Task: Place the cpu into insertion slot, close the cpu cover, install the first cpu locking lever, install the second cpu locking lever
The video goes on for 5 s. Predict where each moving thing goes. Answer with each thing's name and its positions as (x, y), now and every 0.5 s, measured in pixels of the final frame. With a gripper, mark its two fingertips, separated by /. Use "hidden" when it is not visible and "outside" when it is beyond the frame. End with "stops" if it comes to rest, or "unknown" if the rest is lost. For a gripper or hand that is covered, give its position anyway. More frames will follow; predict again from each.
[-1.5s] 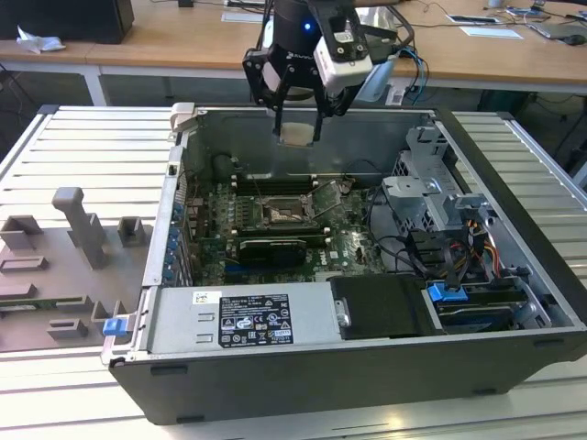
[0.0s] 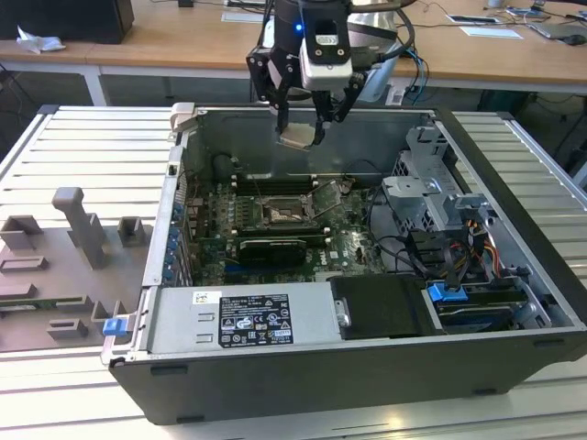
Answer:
gripper: (316, 143)/(285, 134) (317, 144)/(286, 134) (317, 145)/(287, 134) (317, 145)/(288, 134) (317, 146)/(288, 134) (317, 148)/(290, 134) (317, 149)/(292, 134) (317, 150)/(294, 134) (317, 151)/(296, 135) stops

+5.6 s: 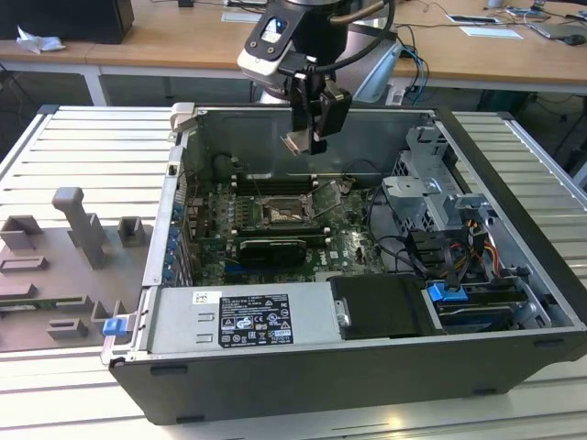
silver CPU chip: (303, 142) (303, 145) (304, 148) (304, 152) (304, 159) (303, 163) (303, 166) (302, 169) (302, 171) stops
gripper: (316, 155)/(301, 136) (315, 156)/(303, 136) (315, 157)/(304, 137) (312, 165)/(306, 144) (311, 173)/(306, 152) (310, 177)/(306, 157) (310, 180)/(305, 160) (309, 183)/(305, 162) stops

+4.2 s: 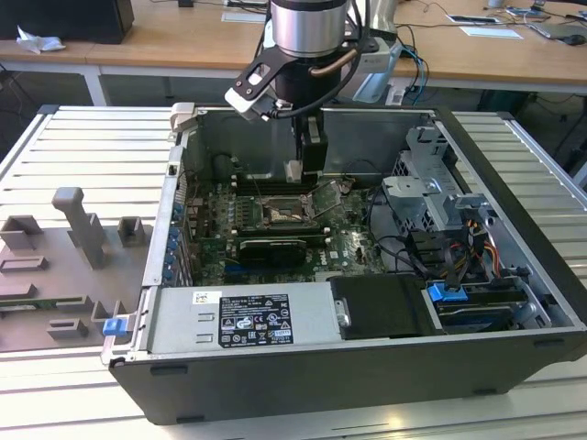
silver CPU chip: (302, 172) (302, 173) (301, 174) (301, 175) (301, 177) (301, 178) (300, 180) (300, 181) (300, 183) (299, 187) (299, 191)
gripper: (309, 185)/(305, 164) (309, 186)/(305, 165) (309, 187)/(305, 166) (309, 189)/(305, 168) (309, 190)/(304, 169) (309, 191)/(304, 170) (309, 191)/(304, 170) (308, 193)/(304, 172) (308, 197)/(303, 176) (307, 200)/(303, 179) (307, 205)/(303, 184)

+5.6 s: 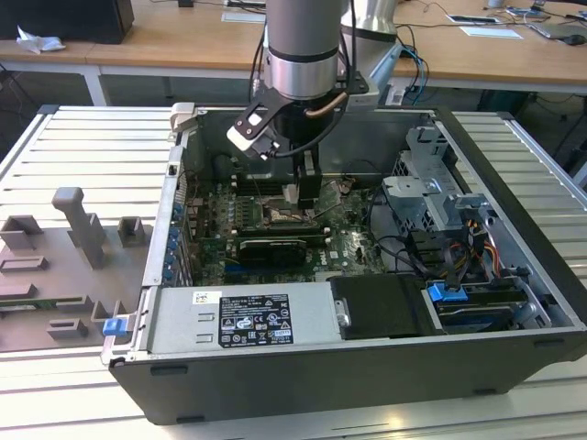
silver CPU chip: (298, 194) (298, 197) (297, 199) (296, 201) (295, 203) (294, 204) (292, 205) (289, 207) stops
gripper: (306, 210)/(302, 189) (305, 212)/(301, 192) (305, 214)/(301, 193) (305, 217)/(301, 197) (303, 220)/(299, 200) (301, 216)/(297, 197) (295, 213)/(291, 194) (290, 217)/(287, 198) (290, 220)/(287, 201) stops

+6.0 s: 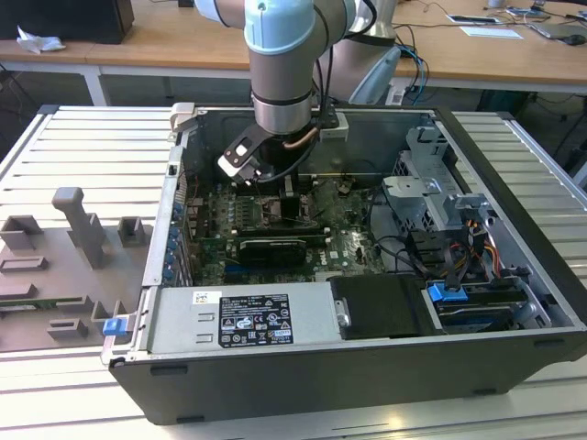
gripper: (290, 225)/(287, 203) (290, 224)/(287, 202) (290, 223)/(287, 201) (290, 221)/(287, 199) (291, 218)/(288, 196) (291, 216)/(288, 198) (289, 211)/(289, 208) (289, 208)/(289, 208) (289, 206)/(289, 206) (292, 204)/(292, 204) (293, 203)/(293, 203)

